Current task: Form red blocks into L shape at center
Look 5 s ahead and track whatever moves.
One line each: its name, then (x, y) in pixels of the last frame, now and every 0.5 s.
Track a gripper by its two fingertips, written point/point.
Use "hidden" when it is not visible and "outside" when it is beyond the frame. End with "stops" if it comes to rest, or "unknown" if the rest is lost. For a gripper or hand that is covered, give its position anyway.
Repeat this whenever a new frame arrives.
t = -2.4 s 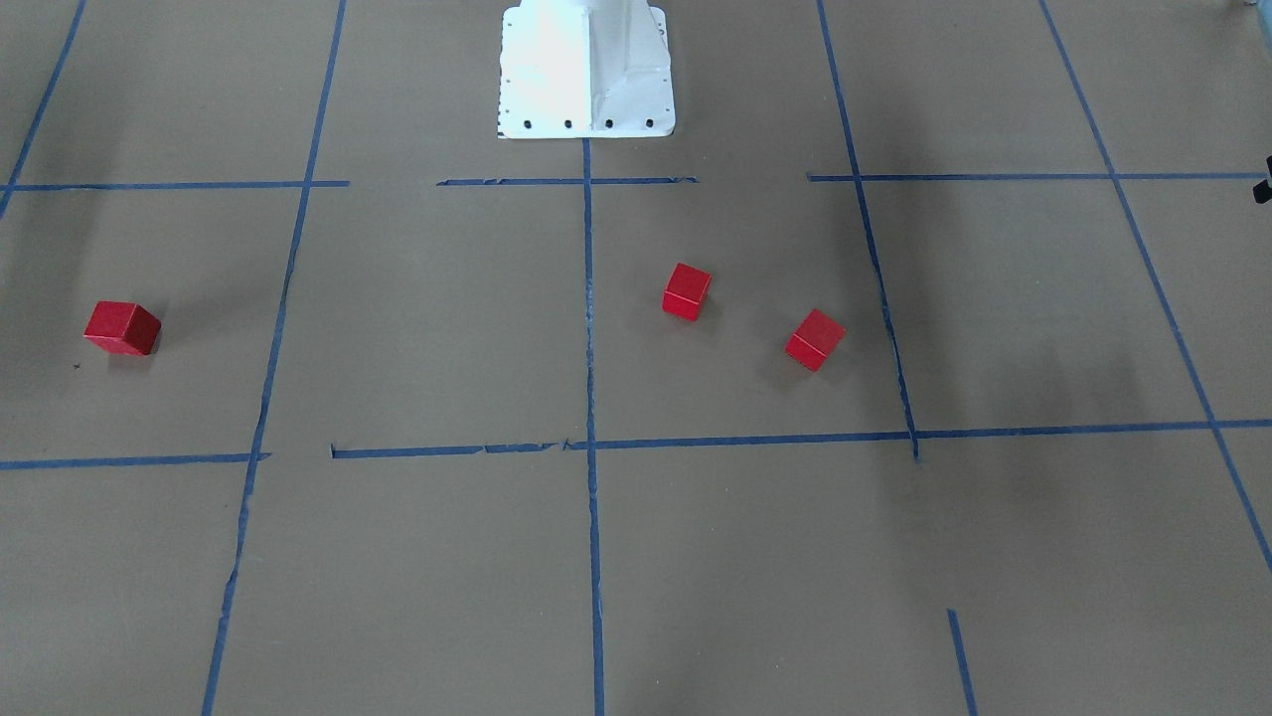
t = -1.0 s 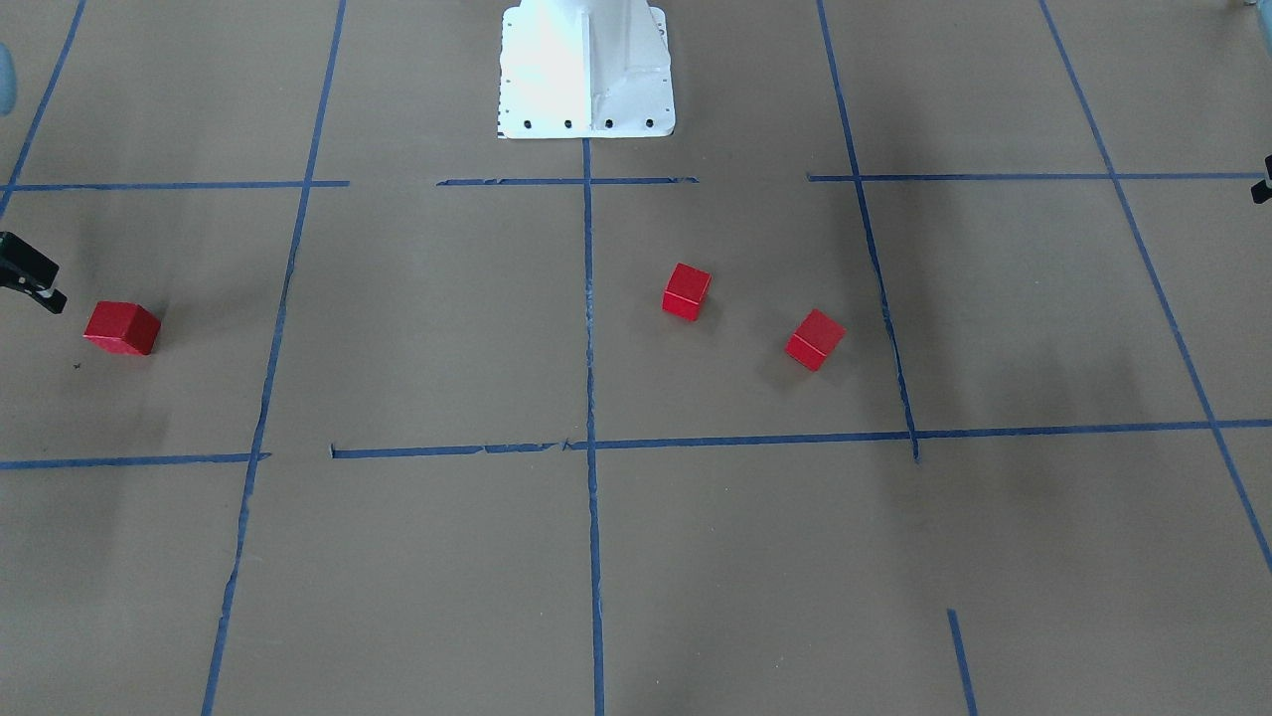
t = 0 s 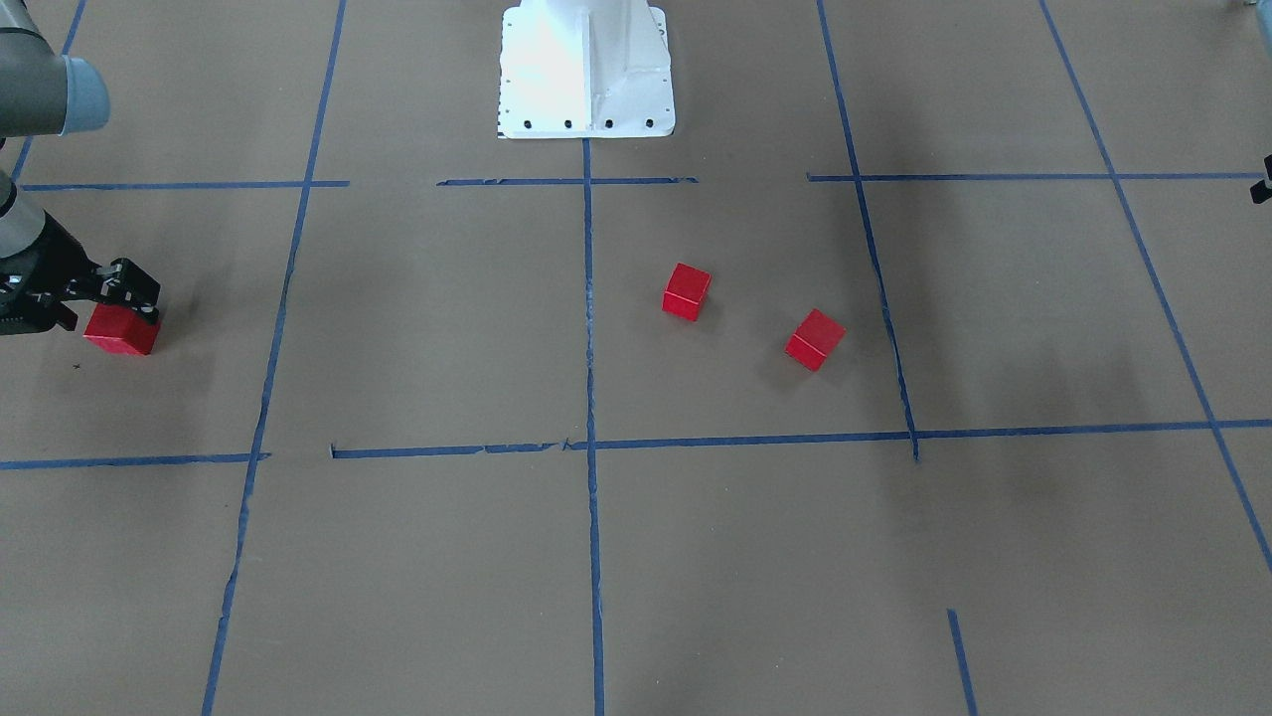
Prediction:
red block: (123, 328) (122, 328) (132, 328) (169, 328) (236, 325) (383, 312) (531, 300) (594, 295) stops
robot's right gripper: (152, 322)/(76, 327) (150, 327)/(75, 331) (155, 327)/(83, 331) (171, 317)/(127, 323) (261, 324)/(216, 334) (447, 302)/(403, 309) (600, 296)/(560, 297) stops

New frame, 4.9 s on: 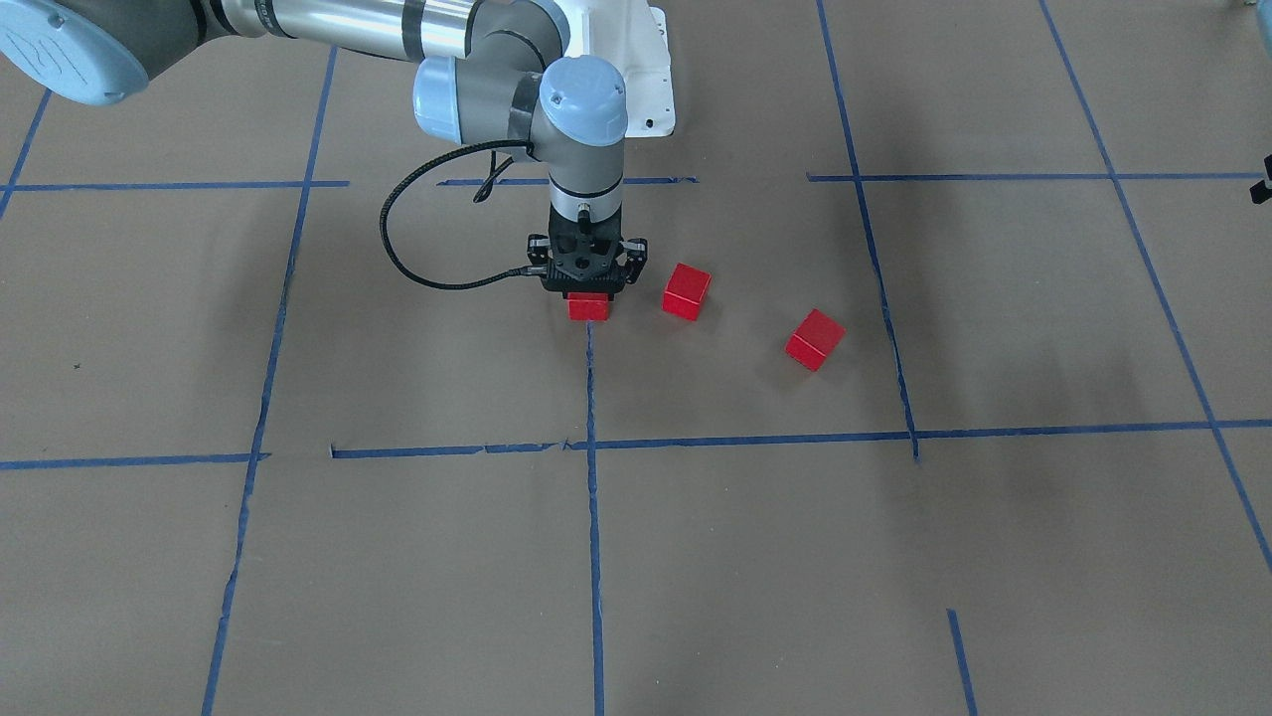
robot's left gripper: outside/(1257, 194) outside/(1257, 194) outside/(1258, 195) outside/(1255, 198) outside/(1267, 231) outside/(1197, 248) (1097, 282)/(1022, 241) (902, 285)/(831, 250) (773, 282)/(706, 258) (739, 293)/(673, 277) (724, 295)/(658, 281)
robot's right gripper: (606, 297)/(568, 295) (616, 294)/(561, 292) (627, 286)/(559, 286) (549, 316)/(468, 322) (240, 400)/(140, 428) outside outside outside outside stops

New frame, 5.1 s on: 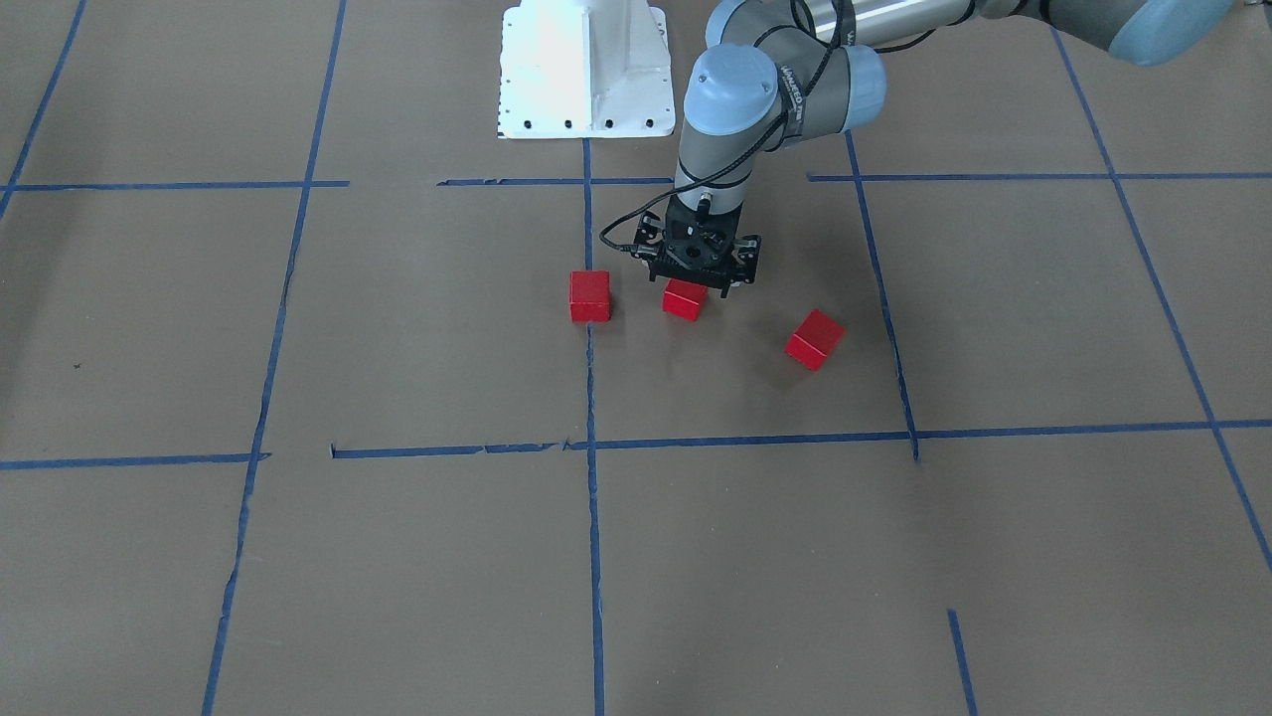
red block: (686, 292) (686, 292) (688, 296) (695, 308) hidden hidden hidden hidden hidden hidden (592, 336)
robot's left gripper: (721, 296)/(656, 281) (718, 298)/(654, 285) (711, 301)/(658, 290) (714, 314)/(675, 308) (689, 339)/(648, 339) (632, 354)/(591, 357) (613, 340)/(573, 342) stops

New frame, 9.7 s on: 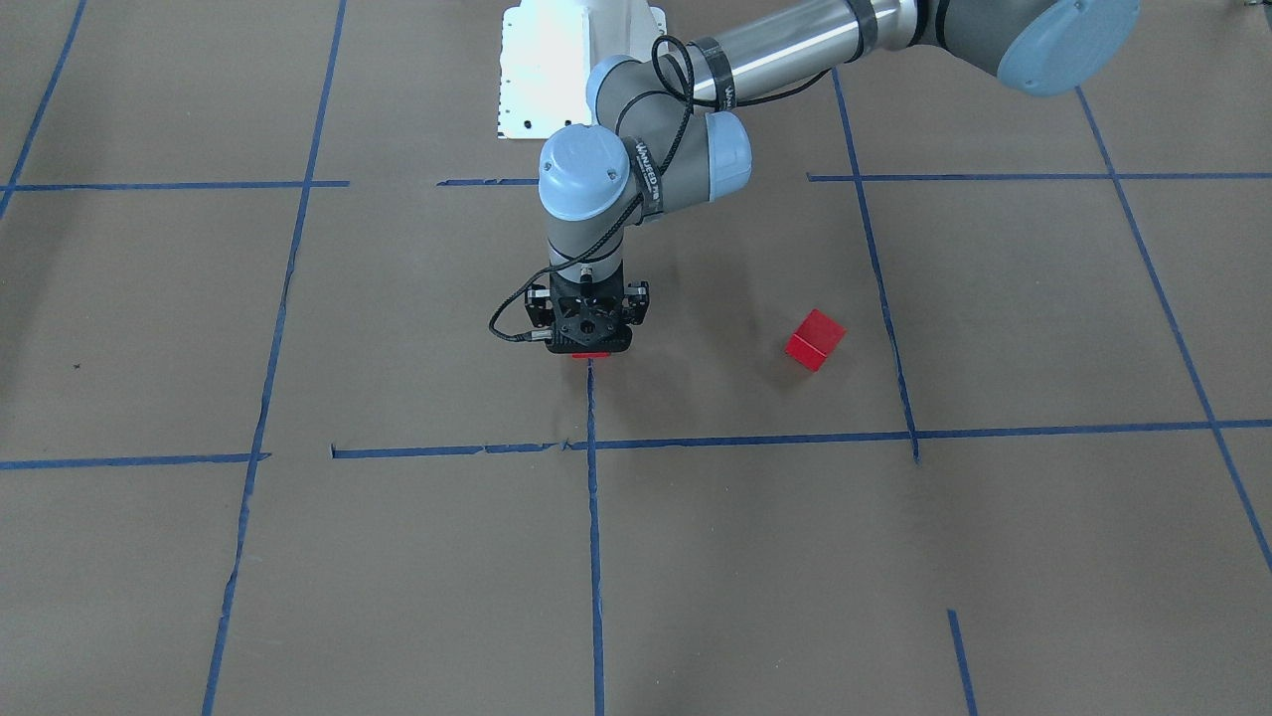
red block: (813, 340) (813, 340) (813, 340) (813, 340) (813, 340) (813, 340) (813, 340) (805, 332) (792, 318) (778, 304) (764, 293)
robot's left gripper: (614, 338)/(562, 339) (629, 344)/(557, 342) (753, 357)/(681, 336) (824, 360)/(762, 320) (837, 360)/(776, 321) (843, 356)/(781, 322) (840, 356)/(778, 324) (839, 359)/(780, 329) (827, 354)/(790, 336) (810, 328)/(767, 319) (787, 287)/(749, 304)

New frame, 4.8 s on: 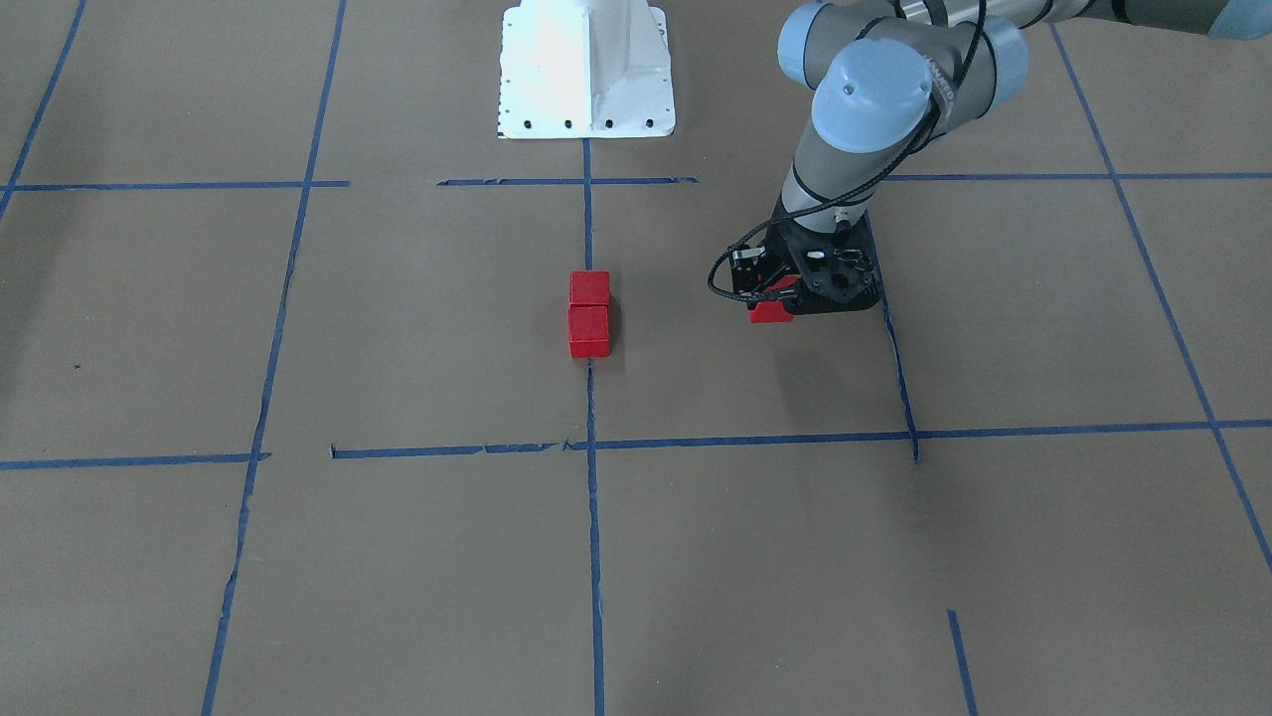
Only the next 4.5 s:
red block: (771, 296) (756, 291) (728, 296) (696, 307) (662, 321) (635, 331) stops
robot's left gripper: (797, 304)/(754, 307) (777, 282)/(750, 309) (745, 276)/(744, 314) (695, 301)/(704, 339) (654, 308)/(662, 346) (641, 318)/(647, 355) stops

